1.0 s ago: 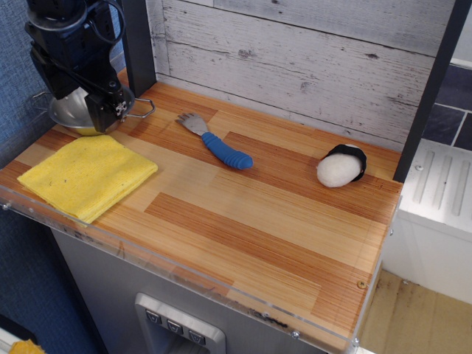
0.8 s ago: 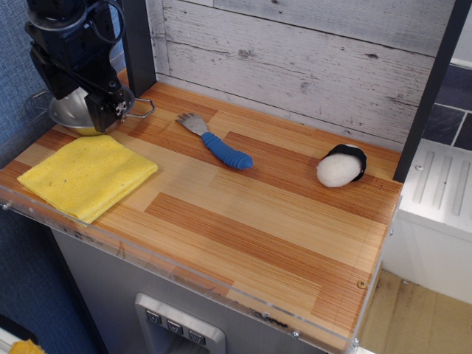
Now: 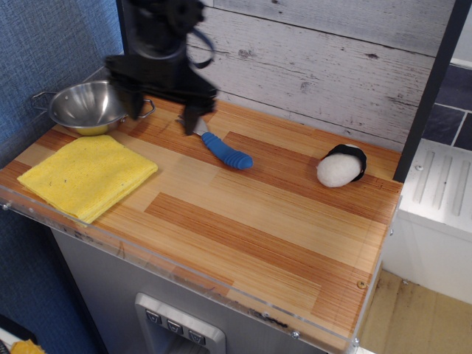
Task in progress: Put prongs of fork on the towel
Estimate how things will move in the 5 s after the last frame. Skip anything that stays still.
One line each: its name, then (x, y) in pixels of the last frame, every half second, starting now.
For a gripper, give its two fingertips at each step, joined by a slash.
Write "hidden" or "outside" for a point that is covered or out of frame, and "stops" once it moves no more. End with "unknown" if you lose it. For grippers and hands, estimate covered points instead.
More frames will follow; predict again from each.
blue-handled fork: (215, 143) (215, 143) (215, 143) (215, 143) (215, 143) (216, 141) (210, 146) (204, 130) (198, 96) (145, 141) (119, 184)
black robot gripper: (134, 119)/(189, 135) (174, 138)/(228, 138) (197, 157)/(247, 147) (208, 167)/(254, 155) (206, 167)/(249, 156) (215, 161)/(240, 154) (209, 165)/(231, 158) (202, 152)/(226, 142) (197, 120)/(223, 109) (147, 167)/(173, 154) (120, 212)/(147, 198)

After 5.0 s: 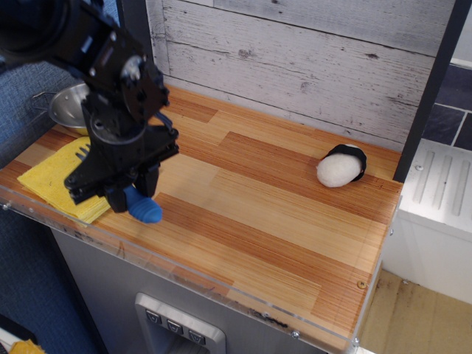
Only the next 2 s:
blue-handled fork: (119, 184) (135, 195) (139, 195) stops
black robot gripper: (120, 212)/(147, 198) (136, 220)/(161, 205) (136, 225)/(181, 201) (132, 189)/(184, 164) (125, 154)/(183, 130)

